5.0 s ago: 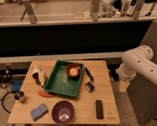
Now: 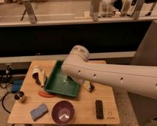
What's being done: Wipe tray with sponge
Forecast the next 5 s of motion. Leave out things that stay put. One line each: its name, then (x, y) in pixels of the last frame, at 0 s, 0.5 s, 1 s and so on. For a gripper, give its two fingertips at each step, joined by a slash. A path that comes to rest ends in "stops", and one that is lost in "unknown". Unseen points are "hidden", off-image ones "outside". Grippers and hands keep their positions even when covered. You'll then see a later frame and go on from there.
robot's right gripper: (88, 88)/(72, 75) (85, 88)/(68, 78) (82, 90)/(64, 80) (78, 90)/(60, 82) (74, 90)/(55, 84) (71, 90)/(52, 85) (68, 91)/(48, 87) (65, 92)/(46, 89) (61, 93)/(41, 91) (56, 94)/(36, 93) (57, 95)/(37, 94)

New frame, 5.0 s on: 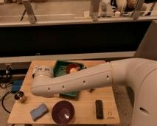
robot's right gripper: (57, 95)/(37, 94) (51, 97)/(30, 97) (48, 98)/(26, 98) (46, 98)/(25, 98) (46, 98)/(24, 97) (45, 97)/(24, 97) (44, 97)/(23, 97) (43, 97)/(22, 97) (42, 97)/(21, 97) (39, 98)/(23, 98) (31, 98)/(27, 98)

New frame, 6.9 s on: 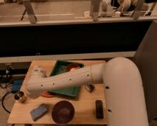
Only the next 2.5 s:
robot's right gripper: (37, 98)/(23, 97) (42, 99)/(23, 96) (41, 102)/(21, 100) (40, 106)/(20, 106) (41, 109)/(21, 111) (45, 108)/(25, 113)

